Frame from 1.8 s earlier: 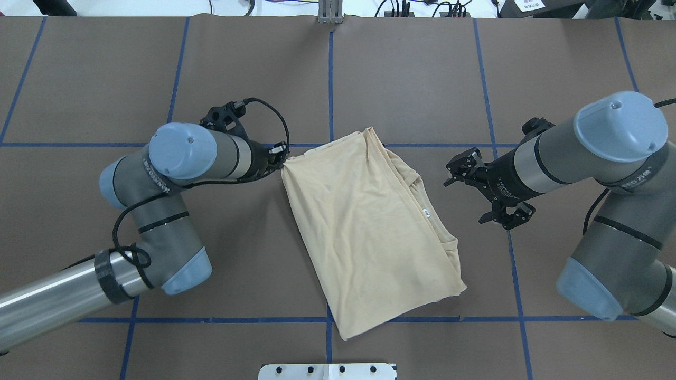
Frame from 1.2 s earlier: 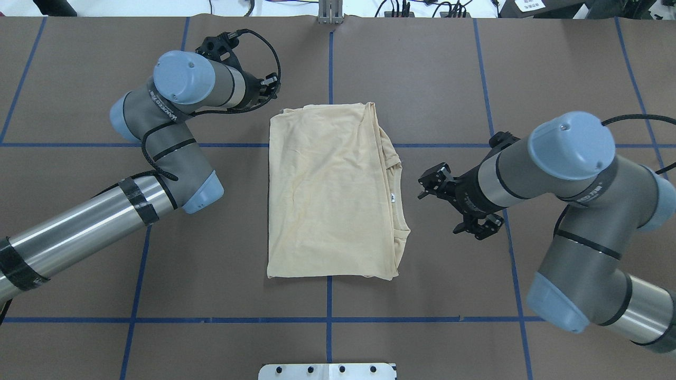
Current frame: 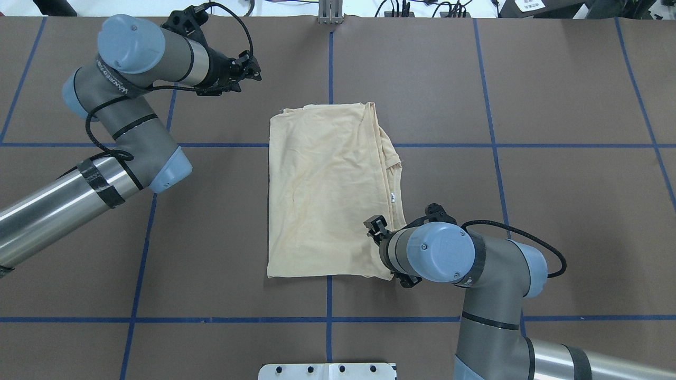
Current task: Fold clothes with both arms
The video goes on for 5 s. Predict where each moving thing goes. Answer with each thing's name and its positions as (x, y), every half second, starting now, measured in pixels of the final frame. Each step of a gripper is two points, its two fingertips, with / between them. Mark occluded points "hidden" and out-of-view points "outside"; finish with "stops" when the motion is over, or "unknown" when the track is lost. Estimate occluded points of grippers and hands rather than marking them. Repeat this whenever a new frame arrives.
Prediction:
cream shirt: (334, 192) (334, 192) (334, 192) (334, 192) (334, 193) (335, 194) (335, 194) (335, 194) (335, 194) (335, 196) (337, 214)
robot's left gripper: (240, 88)/(259, 78) (240, 88)/(259, 78) (241, 88)/(260, 78) (243, 89)/(261, 79) (241, 122)/(259, 109) (254, 216)/(272, 201) (262, 258)/(280, 243) (267, 274)/(284, 261) (271, 286)/(284, 275) (278, 280)/(279, 280) (269, 288)/(269, 288)
robot's right gripper: (372, 235)/(393, 268) (378, 235)/(397, 266) (384, 241)/(396, 259) (387, 249)/(388, 250) (389, 249)/(390, 251) (394, 252)/(395, 254) (394, 252)/(395, 254) (394, 252)/(395, 254) (394, 252)/(395, 253) (394, 252)/(395, 254) (399, 265)/(400, 266)

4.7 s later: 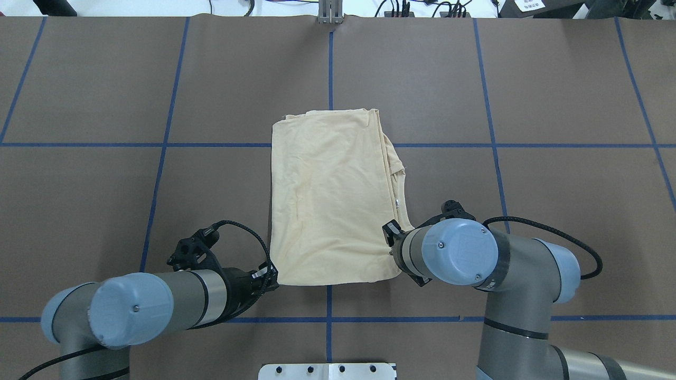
cream shirt: (335, 198) (338, 220) (341, 207) (344, 199) (346, 189) stops
robot's left gripper: (275, 282)/(275, 282) (267, 293)/(267, 292) (271, 227)/(271, 227) (276, 158)/(277, 158) (276, 148)/(276, 148) (247, 126)/(265, 113) (235, 121)/(260, 107) (162, 102)/(192, 101) (19, 75)/(54, 91) outside outside
robot's right gripper: (395, 253)/(396, 254) (408, 279)/(409, 281) (409, 234)/(410, 236) (396, 176)/(397, 178) (395, 158)/(396, 159) (395, 106)/(410, 122) (426, 81)/(455, 105) (503, 68)/(539, 86) (606, 72)/(646, 81) outside outside

